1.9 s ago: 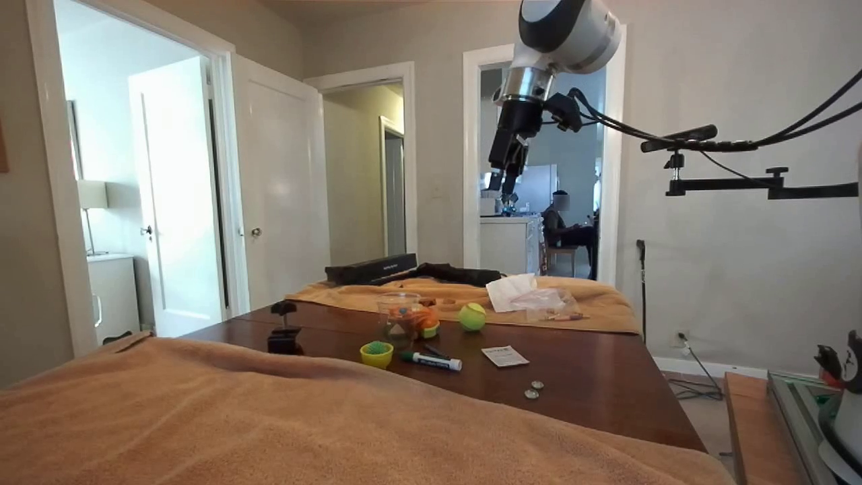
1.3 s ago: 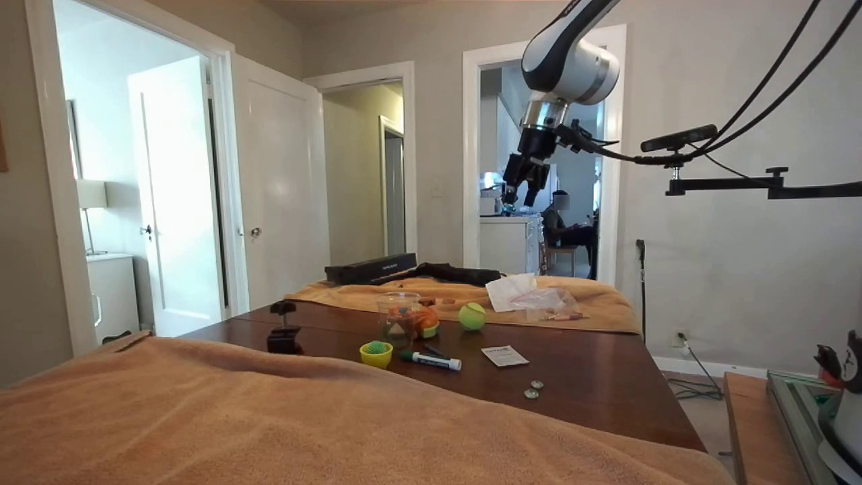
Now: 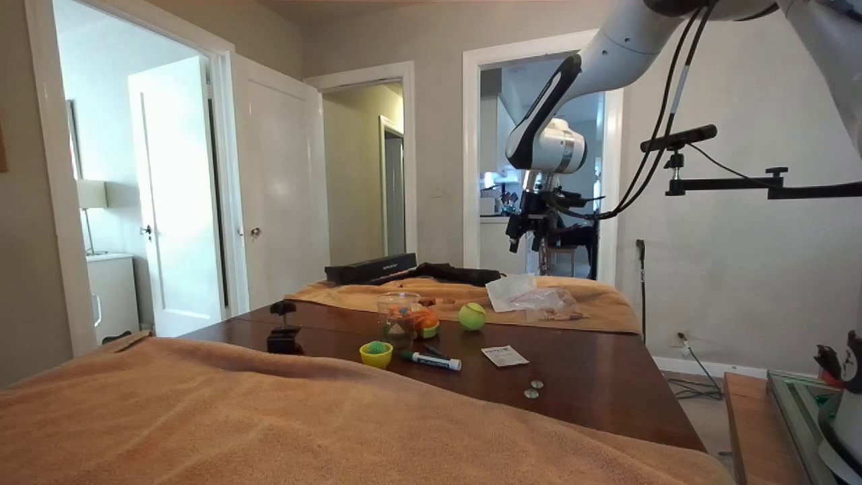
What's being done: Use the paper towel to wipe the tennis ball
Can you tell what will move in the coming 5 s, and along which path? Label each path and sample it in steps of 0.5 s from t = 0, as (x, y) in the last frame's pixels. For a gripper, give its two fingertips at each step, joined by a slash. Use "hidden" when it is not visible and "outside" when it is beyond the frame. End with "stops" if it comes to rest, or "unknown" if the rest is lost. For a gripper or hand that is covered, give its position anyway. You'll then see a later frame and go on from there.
white paper towel: (520, 292) (520, 292) (520, 292) (520, 293) (520, 295) (518, 290) (518, 279) (523, 277) (510, 286) (494, 301) (488, 310)
gripper: (534, 250)/(514, 252) (533, 260)/(513, 262) (531, 265)/(511, 267) (531, 279)/(512, 283) (519, 284)/(511, 286) (510, 281)/(510, 281) (514, 264)/(514, 264) (519, 257)/(519, 257) (506, 268)/(505, 268) (489, 283)/(489, 283) (481, 297)/(481, 298)

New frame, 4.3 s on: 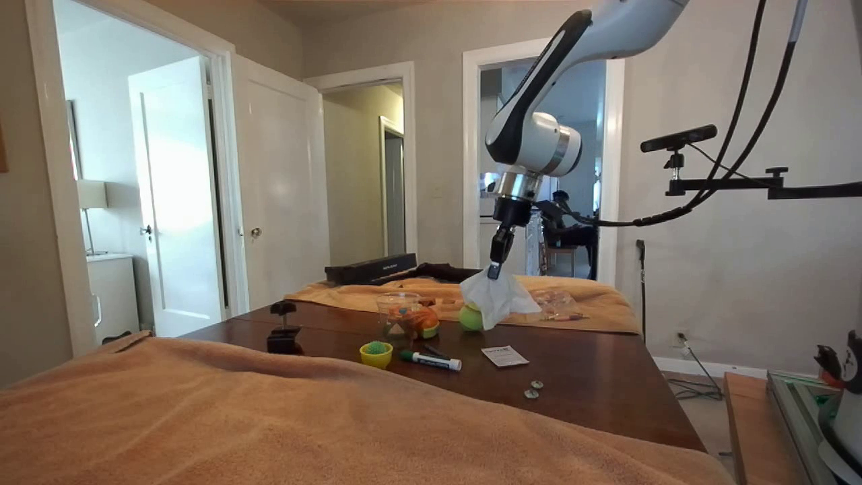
white paper towel: (497, 296) (488, 309) (488, 313) (489, 315) (489, 317) (494, 319) (508, 324) (512, 325) (510, 318) (495, 300) (475, 299)
gripper: (493, 278)/(493, 278) (483, 293)/(483, 293) (480, 305)/(480, 305) (477, 305)/(477, 305) (474, 308)/(474, 308) (477, 313)/(477, 313) (496, 327)/(496, 327) (506, 326)/(506, 326) (501, 312)/(501, 312) (485, 281)/(485, 281) (468, 279)/(468, 279)

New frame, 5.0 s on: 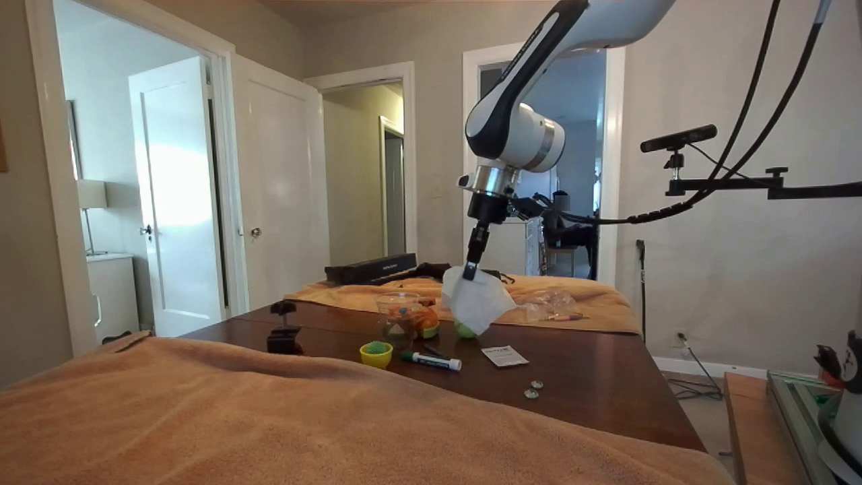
white paper towel: (475, 299) (479, 316) (480, 321) (483, 325) (488, 329) (489, 328) (486, 319) (484, 317) (482, 324) (483, 330) (486, 335)
gripper: (468, 279)/(468, 279) (472, 297)/(472, 297) (470, 308)/(470, 308) (471, 316)/(471, 316) (474, 322)/(474, 322) (475, 320)/(475, 320) (476, 299)/(476, 300) (475, 296)/(475, 296) (472, 301)/(472, 302) (469, 315)/(469, 316) (471, 321)/(471, 321)

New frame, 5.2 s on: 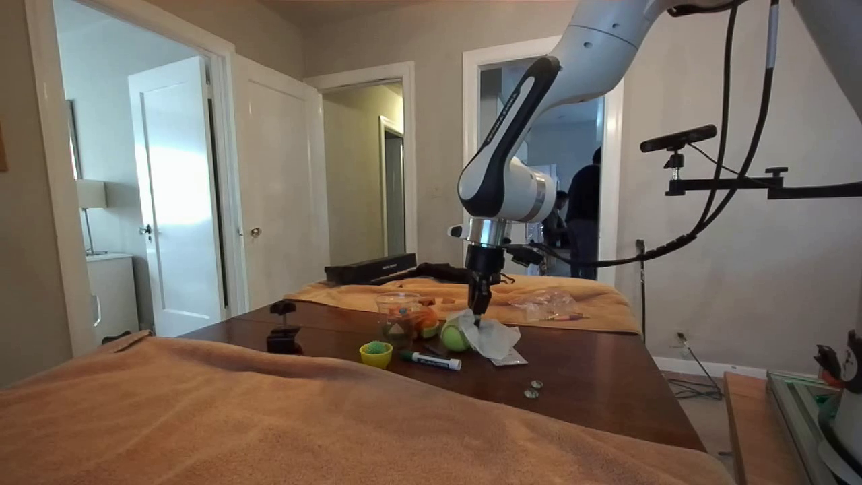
white paper towel: (488, 337) (490, 344) (486, 345) (477, 336) (478, 342) (480, 347) (493, 344) (511, 337) (528, 326) (515, 298) (507, 296)
gripper: (473, 329)/(473, 329) (475, 336)/(475, 336) (478, 329)/(478, 330) (469, 314)/(470, 315) (466, 313)/(466, 314) (468, 335)/(468, 335) (472, 336)/(472, 336) (508, 323)/(508, 323) (523, 309)/(523, 309) (505, 280)/(505, 280) (497, 273)/(497, 273)

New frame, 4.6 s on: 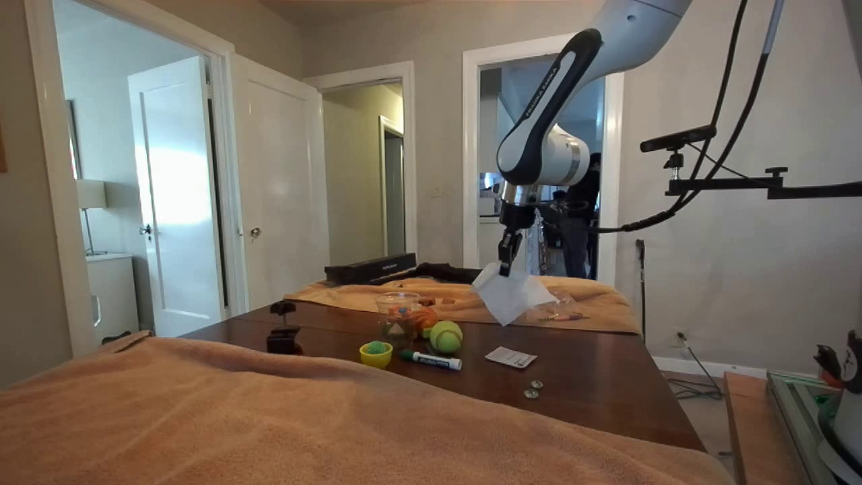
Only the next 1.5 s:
white paper towel: (512, 292) (505, 297) (499, 302) (493, 306)
gripper: (504, 275)/(504, 275) (493, 275)/(492, 275) (487, 294)/(487, 294) (488, 301)/(484, 302)

